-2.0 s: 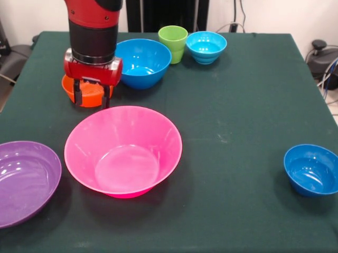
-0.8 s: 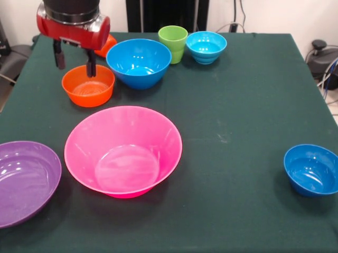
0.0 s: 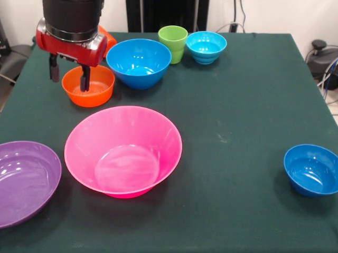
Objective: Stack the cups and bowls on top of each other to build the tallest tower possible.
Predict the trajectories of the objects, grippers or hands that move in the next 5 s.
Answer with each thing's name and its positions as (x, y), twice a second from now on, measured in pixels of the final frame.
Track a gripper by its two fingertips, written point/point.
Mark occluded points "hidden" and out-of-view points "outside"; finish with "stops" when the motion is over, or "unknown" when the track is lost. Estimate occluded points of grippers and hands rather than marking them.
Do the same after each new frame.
large pink bowl: (124, 151) (124, 151) (124, 151) (124, 151) (124, 151) (124, 151) (124, 155) (119, 158) stops
gripper: (82, 90)/(61, 83) (71, 103)/(51, 94) (72, 97)/(53, 85) (79, 102)/(61, 91) (68, 109)/(52, 99) (86, 109)/(69, 98) (119, 117)/(102, 108) (98, 121)/(80, 112) (95, 111)/(78, 102) (99, 68)/(81, 57) (103, 72)/(83, 62)

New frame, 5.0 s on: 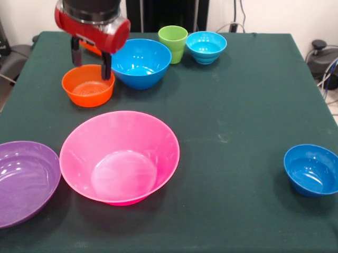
gripper: (103, 81)/(83, 71) (113, 116)/(93, 106) (107, 151)/(86, 143) (109, 174)/(88, 167) (117, 178)/(98, 171) (117, 176)/(98, 169) (107, 165)/(86, 157) (72, 146)/(50, 141) (55, 146)/(31, 144) (70, 174)/(43, 175) (107, 189)/(81, 192)

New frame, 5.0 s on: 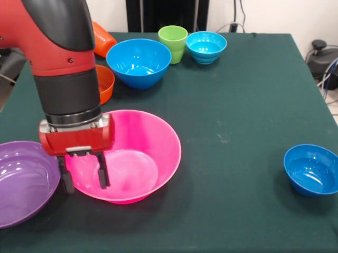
large pink bowl: (121, 157) (124, 154) (132, 161) (150, 179) (162, 180) (166, 170) (163, 158) (161, 138) (153, 131) (140, 111) (127, 91)
gripper: (100, 185)/(74, 188) (113, 195)/(88, 199) (112, 197)/(88, 201) (99, 199)/(98, 199) (101, 198)/(101, 199) (122, 166)/(121, 166) (143, 130)/(143, 130) (139, 106)/(139, 106) (139, 101)/(139, 101) (125, 79)/(125, 79) (109, 56)/(109, 56)

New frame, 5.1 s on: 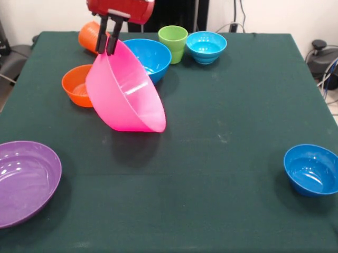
large pink bowl: (125, 87) (117, 84) (110, 62) (93, 51) (69, 45) (48, 32) (38, 28) (36, 27) (57, 32) (71, 32) (71, 28)
gripper: (108, 54)/(108, 54) (100, 49)/(100, 49) (103, 17)/(103, 17) (98, 0)/(98, 0) outside outside outside outside outside outside outside

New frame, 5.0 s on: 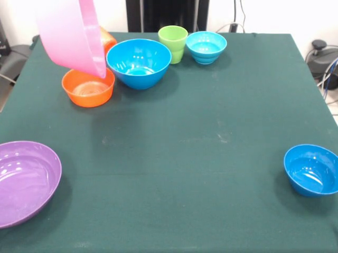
large pink bowl: (71, 28) (72, 28) (81, 35) (98, 34) (107, 34) (104, 33) (101, 30) (100, 29) (102, 47) (97, 86) (78, 117)
shallow purple bowl: (12, 184) (12, 184) (12, 184) (12, 184) (12, 184) (12, 184) (12, 184) (12, 184) (12, 184) (10, 186) (4, 192)
small orange bowl: (88, 85) (88, 85) (88, 85) (88, 85) (88, 85) (88, 85) (88, 85) (88, 85) (88, 85) hidden (82, 81)

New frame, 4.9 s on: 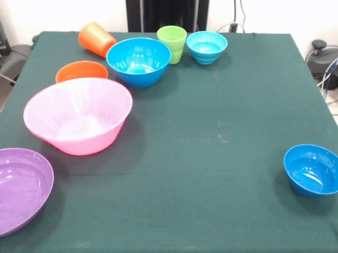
gripper: outside outside (66, 40)/(50, 26) (39, 73)/(26, 64) (69, 89)/(54, 84) (96, 102)/(81, 102) (123, 91)/(107, 94) (124, 106)/(105, 108) (183, 108)/(161, 109) (193, 89)/(170, 89) (99, 93)/(81, 91)

